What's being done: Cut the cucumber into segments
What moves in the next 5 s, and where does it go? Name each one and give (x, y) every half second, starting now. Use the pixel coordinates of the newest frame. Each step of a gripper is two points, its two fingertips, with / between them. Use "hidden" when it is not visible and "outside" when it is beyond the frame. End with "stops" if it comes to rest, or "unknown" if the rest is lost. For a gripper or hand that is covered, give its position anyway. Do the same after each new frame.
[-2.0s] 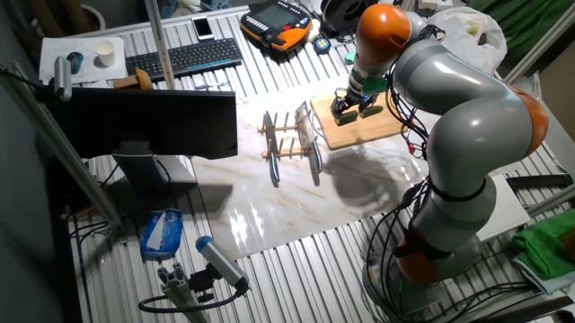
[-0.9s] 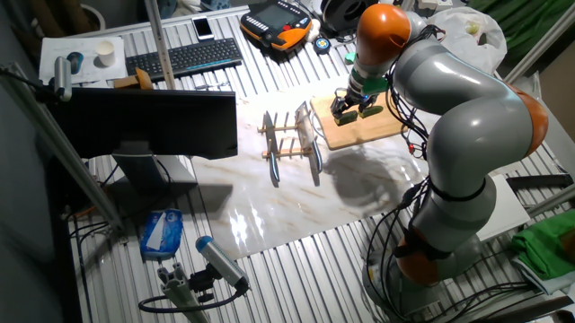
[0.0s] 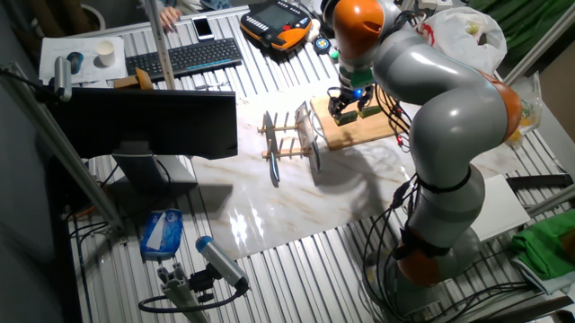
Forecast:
robot gripper: (336, 118)/(361, 112) (337, 118)/(361, 112) (337, 117)/(361, 112) (337, 117)/(361, 111) (334, 117)/(358, 112) (327, 118)/(351, 112) (321, 118)/(345, 113) (313, 121)/(336, 118) (309, 122)/(332, 120) (307, 121)/(329, 120) (303, 121)/(327, 120)

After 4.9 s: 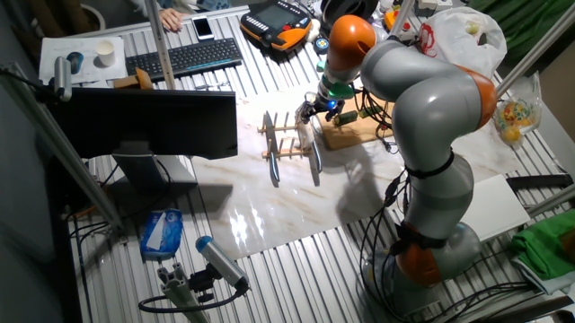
robot gripper: (304, 121)/(327, 120) (302, 122)/(325, 121) (301, 124)/(324, 123) (299, 127)/(321, 126) (298, 129)/(320, 128) (299, 128)/(320, 129) (300, 128)/(319, 130) (300, 128)/(318, 130) (301, 127)/(316, 130) (303, 127)/(314, 129) (304, 127)/(311, 129)

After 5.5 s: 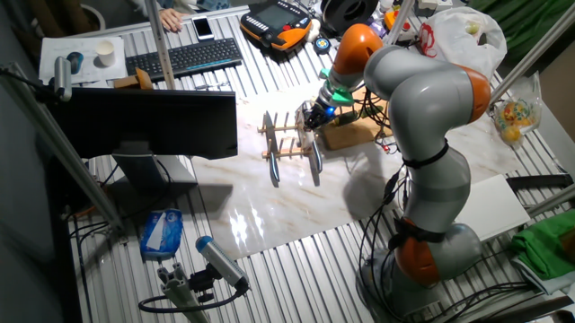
steel cleaver: (307, 134) (307, 134) (307, 132) (307, 130) (309, 126) (315, 121) (322, 114) (329, 112) (337, 114) (342, 114) (347, 112)
robot gripper: (305, 127)/(309, 128) (305, 127)/(309, 128) (305, 125)/(309, 126) (305, 123)/(308, 124) (307, 119)/(310, 120) (312, 113)/(316, 113) (319, 106)/(322, 107) (326, 105)/(330, 105) (334, 109)/(338, 109) (340, 110)/(343, 110) (344, 108)/(348, 108)

